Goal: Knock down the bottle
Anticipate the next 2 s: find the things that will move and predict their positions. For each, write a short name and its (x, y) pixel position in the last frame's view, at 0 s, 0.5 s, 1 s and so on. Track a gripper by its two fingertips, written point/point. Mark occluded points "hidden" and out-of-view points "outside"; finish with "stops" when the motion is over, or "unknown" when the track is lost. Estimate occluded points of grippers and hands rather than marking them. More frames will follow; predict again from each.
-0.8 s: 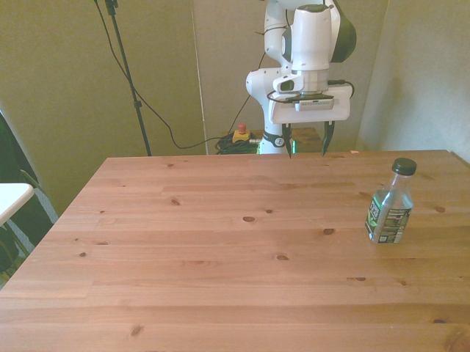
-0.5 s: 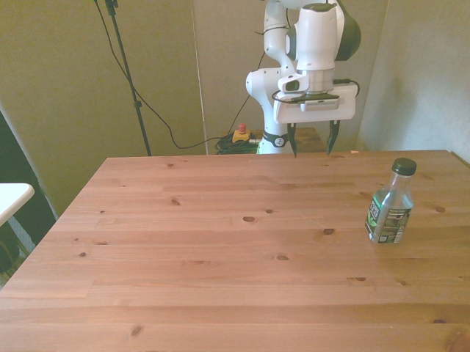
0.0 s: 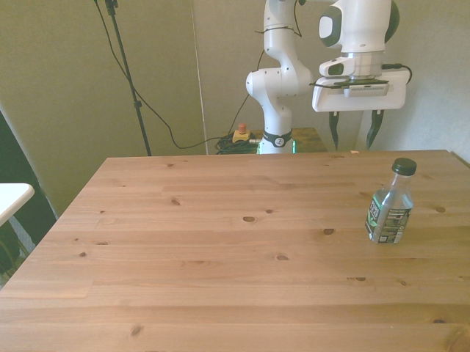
clear plastic bottle with green cap: (390, 206) (390, 206) (391, 207) (399, 221) (408, 239)
robot gripper: (336, 151)/(367, 150) (360, 161)/(378, 161) (383, 172)/(391, 172) (406, 190)/(408, 190) (417, 208)/(420, 208)

